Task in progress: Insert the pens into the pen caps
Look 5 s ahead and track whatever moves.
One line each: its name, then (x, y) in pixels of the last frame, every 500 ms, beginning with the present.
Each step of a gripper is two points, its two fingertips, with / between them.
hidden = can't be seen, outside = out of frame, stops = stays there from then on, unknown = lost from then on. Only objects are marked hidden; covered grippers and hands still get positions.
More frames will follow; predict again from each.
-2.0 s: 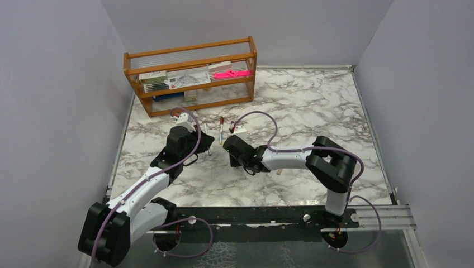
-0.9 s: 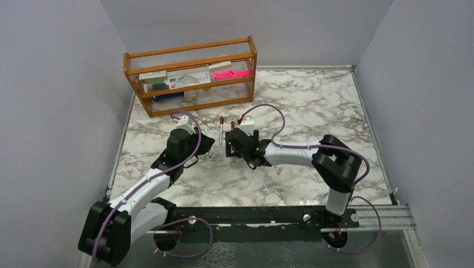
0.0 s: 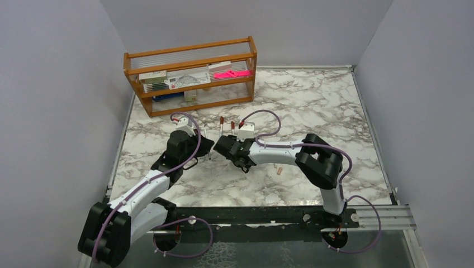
white pen with black tip: (207, 144) (207, 145) (211, 146) (231, 153) (249, 158) (253, 158) stops
robot's left gripper: (212, 141)/(213, 141) (212, 143)/(213, 143) (212, 143)/(213, 143) (240, 151)/(240, 151) (257, 162)/(258, 162) (262, 161)/(262, 161) (263, 160)/(263, 161) (263, 161)/(263, 161) (263, 160)/(263, 161) (264, 160)/(264, 160) (265, 156)/(265, 156)
robot's right gripper: (234, 153)/(251, 154) (239, 155)/(250, 156) (239, 155)/(241, 155) (255, 143)/(256, 143) (260, 131)/(261, 131) stops

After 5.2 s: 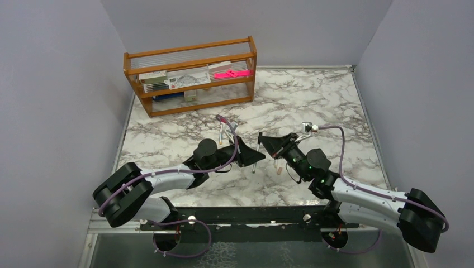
white pen with black tip: (256, 156) (260, 151) (261, 149) (258, 145) (247, 142) stops
black pen cap: (260, 138) (263, 133) (267, 131) (263, 128) (248, 125) hidden hidden hidden hidden (245, 126) (245, 126)
slim white pen with peach tip: (276, 155) (276, 155) (276, 155) (276, 155) (276, 155) (276, 155) (276, 155) (275, 155) (272, 154) (268, 153) (260, 143)
robot's left gripper: (264, 154)/(265, 154) (270, 146)/(270, 147) (270, 146)/(270, 146) (269, 147)/(270, 148) (249, 144)/(250, 144) (244, 132)/(245, 132) (241, 136)/(246, 135) (242, 123)/(249, 122) (228, 138)/(235, 137) (232, 142)/(239, 141) (248, 137)/(257, 139)
robot's right gripper: (260, 137)/(260, 137) (264, 131)/(264, 131) (265, 132)/(266, 132) (269, 135)/(271, 135) (295, 141)/(298, 141) (291, 150)/(294, 150) (288, 158)/(295, 159) (276, 159)/(285, 160) (274, 159)/(278, 159) (269, 159)/(270, 160) (260, 147)/(261, 147)

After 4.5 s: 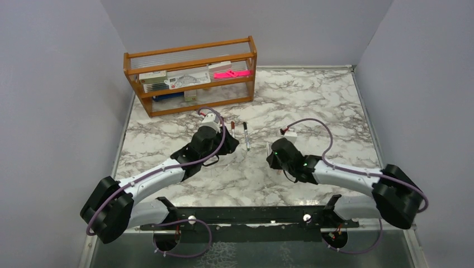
slim white pen with peach tip: (268, 153) (259, 143) (255, 141) (255, 139) (256, 138) (256, 136) (256, 135) (250, 138) (246, 143) stops
robot's left gripper: (232, 142)/(239, 141) (248, 137)/(257, 140) (256, 139)/(260, 140) (260, 138)/(260, 139) (262, 135)/(262, 135) (262, 135)/(263, 135) (262, 135)/(263, 135) (255, 137)/(256, 138) (252, 142)/(252, 142) stops
robot's right gripper: (269, 159)/(270, 159) (260, 147)/(261, 147) (255, 148)/(256, 148) (254, 150)/(258, 147) (257, 149)/(257, 149) (256, 149)/(257, 148) (256, 146)/(257, 146) (265, 146)/(274, 147) (289, 173)/(289, 173) (282, 176)/(283, 176) (274, 170)/(275, 170)

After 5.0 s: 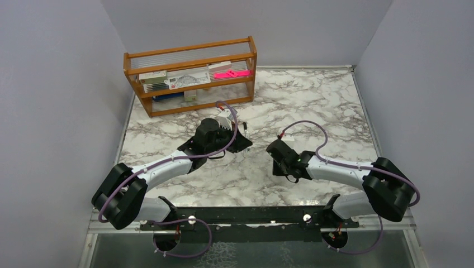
slim white pen with peach tip: (245, 144) (245, 145) (244, 146) (244, 146) (246, 149) (248, 156) (255, 161) (261, 162) stops
peach pen cap: hidden hidden (279, 168) hidden hidden hidden hidden (265, 135) (264, 137) (264, 140) (265, 142)
robot's left gripper: (251, 142)/(252, 142) (250, 143)/(251, 143) (249, 144)/(250, 144) (249, 144)/(250, 145) (249, 144)/(250, 145) (249, 148)/(250, 148) (261, 162)/(262, 163) (266, 161)/(267, 162) stops
robot's right gripper: (274, 170)/(275, 170) (275, 165)/(275, 165) (271, 154)/(278, 154) (276, 163)/(283, 162) (278, 166)/(281, 165) (273, 157)/(274, 157) (268, 138)/(269, 138) (267, 133)/(267, 133) (266, 134)/(267, 134) (265, 137)/(266, 137) (265, 142)/(266, 142)

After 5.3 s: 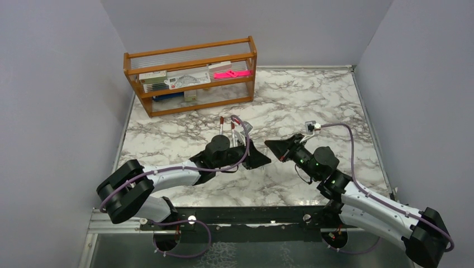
slim white pen with peach tip: (265, 159) (266, 158) (264, 158) (265, 158) (265, 158) (267, 156) (267, 139) (262, 121) (247, 133) (240, 136) (240, 136)
peach pen cap: (266, 143) (267, 142) (265, 143) (266, 143) (267, 143) (269, 141) (268, 124) (261, 106) hidden hidden hidden
robot's left gripper: (271, 160)/(271, 160) (272, 158)/(272, 158) (270, 157)/(271, 157) (269, 159)/(269, 159) (271, 156)/(271, 156) (272, 153)/(273, 154) (274, 149)/(274, 149) (271, 114)/(271, 114) (244, 136)/(245, 136) (240, 136)/(243, 136) (227, 132)/(244, 132)
robot's right gripper: (266, 141)/(267, 141) (267, 140)/(268, 140) (266, 141)/(266, 141) (265, 144)/(266, 144) (268, 142)/(268, 142) (270, 140)/(270, 140) (271, 139)/(272, 138) (267, 165)/(267, 165) (276, 158)/(278, 158) stops

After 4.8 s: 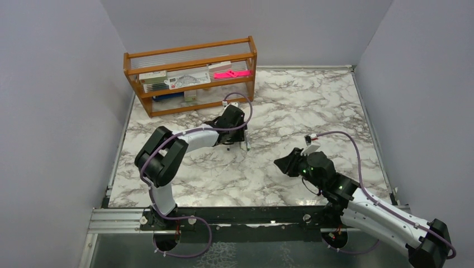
white pen with red cap: (229, 136) (225, 135) (225, 135) (228, 135) (234, 135) (238, 134) (240, 133) (240, 133) (240, 133) (240, 133) (236, 133)
robot's left gripper: (235, 137)/(243, 137) (222, 123)/(242, 124) (217, 131)/(237, 133) (223, 134)/(242, 136) (230, 134)/(249, 134) (234, 132)/(253, 132) (234, 129)/(252, 128) (234, 127)/(250, 127) (234, 127)/(247, 126) (232, 127)/(249, 127) (220, 132)/(239, 132)

